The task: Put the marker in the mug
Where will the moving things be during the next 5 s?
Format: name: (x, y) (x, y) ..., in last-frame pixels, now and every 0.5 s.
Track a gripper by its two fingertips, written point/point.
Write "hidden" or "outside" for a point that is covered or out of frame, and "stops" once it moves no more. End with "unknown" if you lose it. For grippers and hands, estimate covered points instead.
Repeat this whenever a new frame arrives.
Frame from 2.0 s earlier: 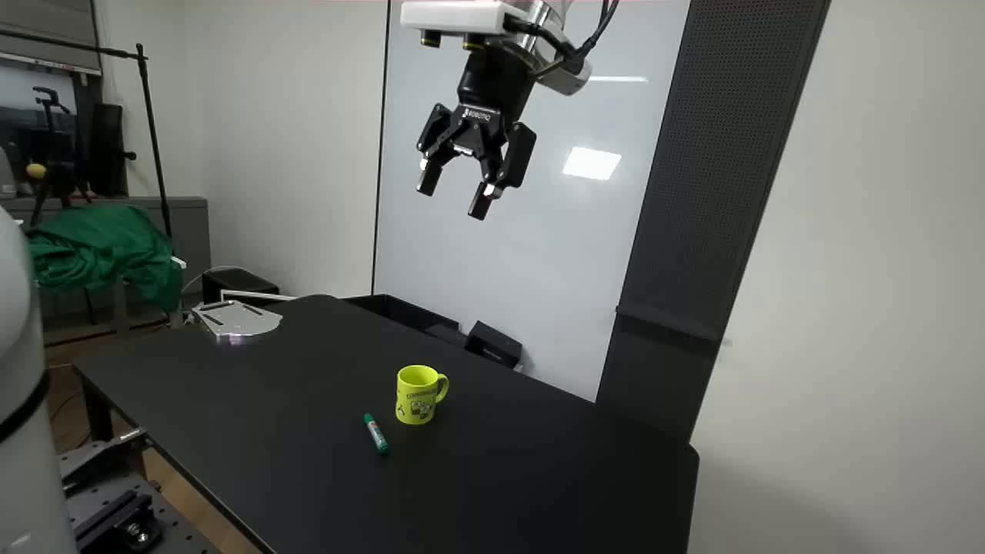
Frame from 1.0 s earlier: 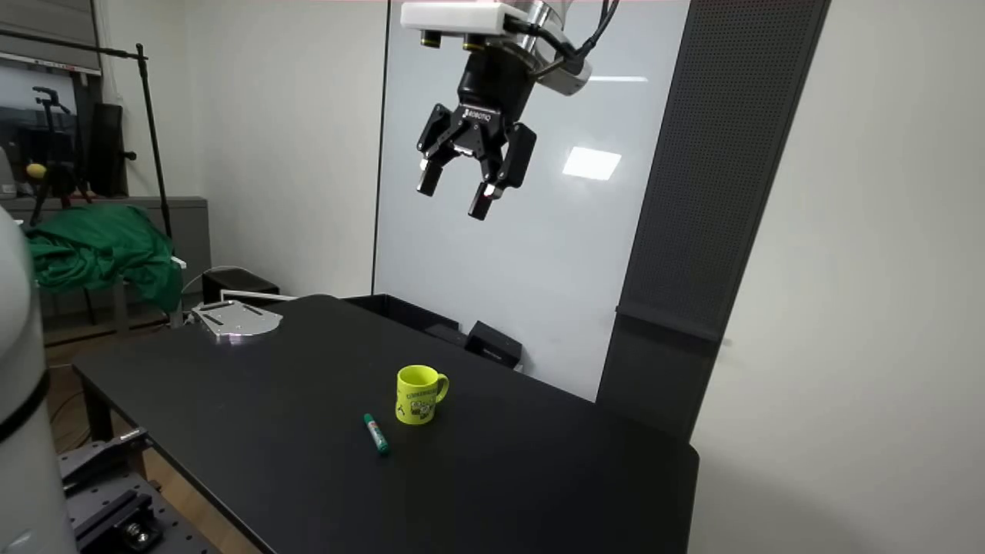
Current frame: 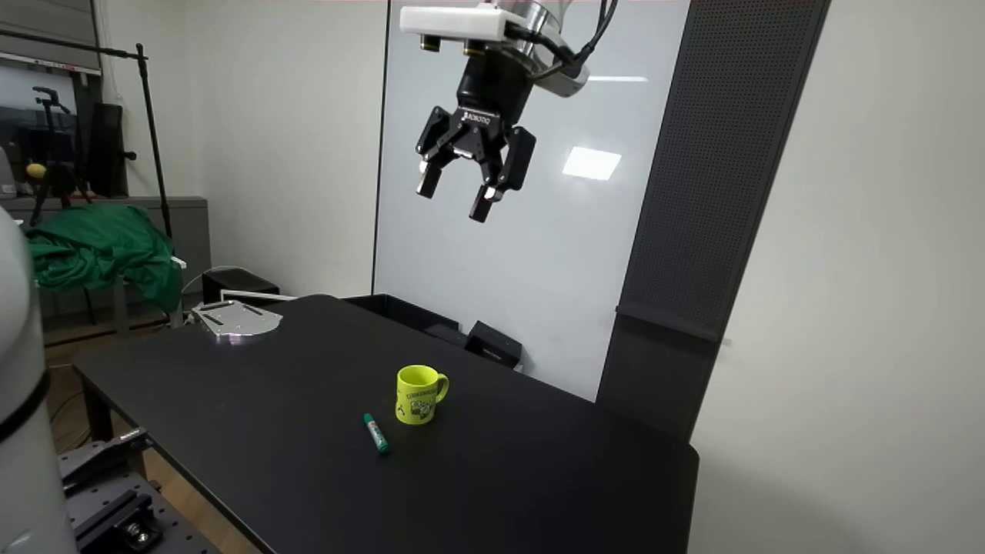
gripper: (476, 219)/(428, 198) (485, 224)/(431, 205) (490, 228)/(427, 217) (481, 225)/(420, 223) (454, 228)/(397, 229) (422, 242)/(370, 241) (412, 260)/(364, 261) (410, 261)/(364, 263) (410, 261)/(364, 262) (415, 264)/(369, 266) (427, 276)/(383, 281)

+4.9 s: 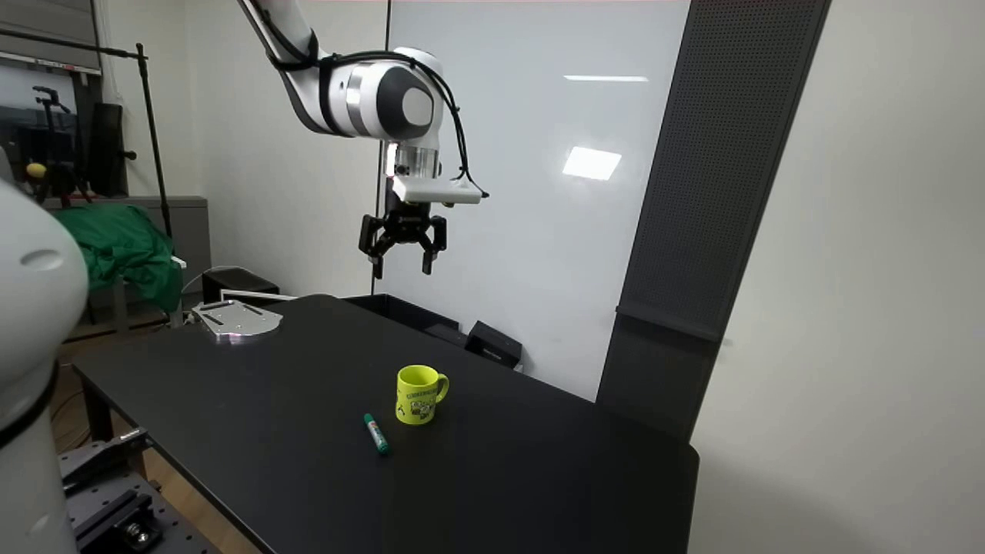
gripper: (425, 273)/(381, 277) (427, 288)/(385, 295) (423, 304)/(382, 312) (420, 326)/(380, 334) (415, 330)/(375, 338) (414, 330)/(374, 339) (408, 352)/(367, 360) (407, 372)/(367, 382) (399, 394)/(358, 403) (393, 411)/(351, 419) (391, 422)/(349, 431)

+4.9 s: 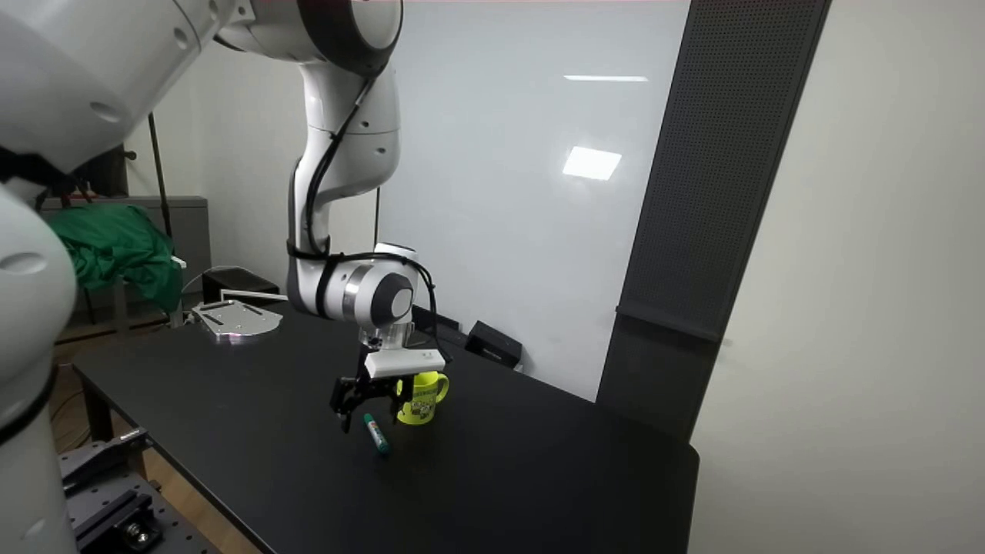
green marker: (375, 434) (375, 434) (375, 434) (376, 434) (383, 435) (379, 424) (376, 402) (385, 378) (402, 355) (419, 335) (421, 332)
gripper: (391, 421)/(348, 430) (394, 427)/(352, 435) (394, 423)/(354, 433) (390, 426)/(358, 434) (387, 431)/(377, 434) (383, 427)/(374, 429) (378, 403)/(369, 404) (386, 377)/(377, 378) (405, 353)/(396, 354) (425, 331)/(416, 332) (428, 329)/(419, 329)

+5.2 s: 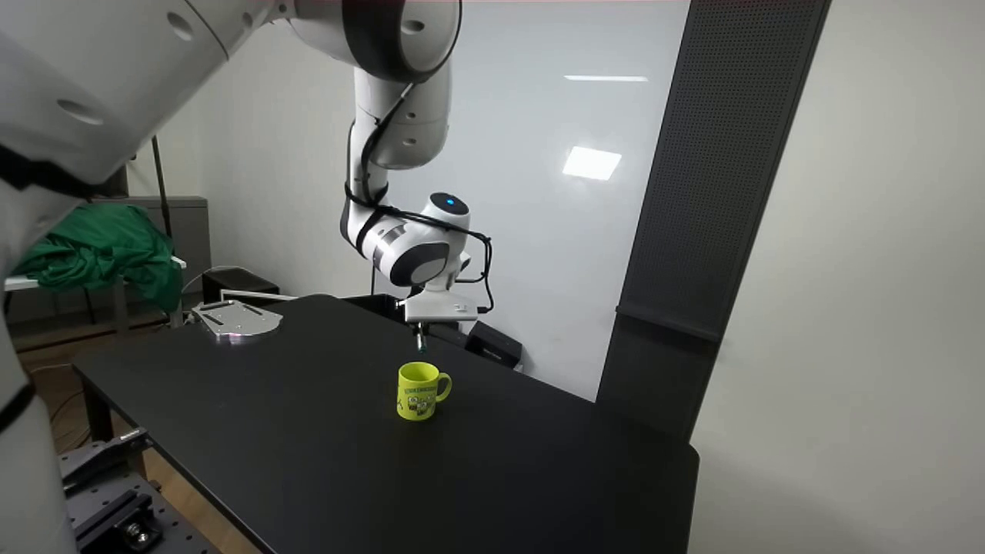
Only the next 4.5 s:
green marker: (420, 334) (420, 332) (419, 330) (419, 329) (418, 331) (417, 339) (417, 348) (417, 359) (417, 368) (420, 376)
gripper: (425, 332)/(417, 332) (425, 332)/(416, 332) (424, 332)/(416, 332) (424, 326)/(416, 326) (424, 328)/(416, 328) (423, 335)/(415, 335) (422, 342)/(413, 342) (423, 352)/(415, 352) (430, 362)/(417, 361) (441, 354)/(408, 354)

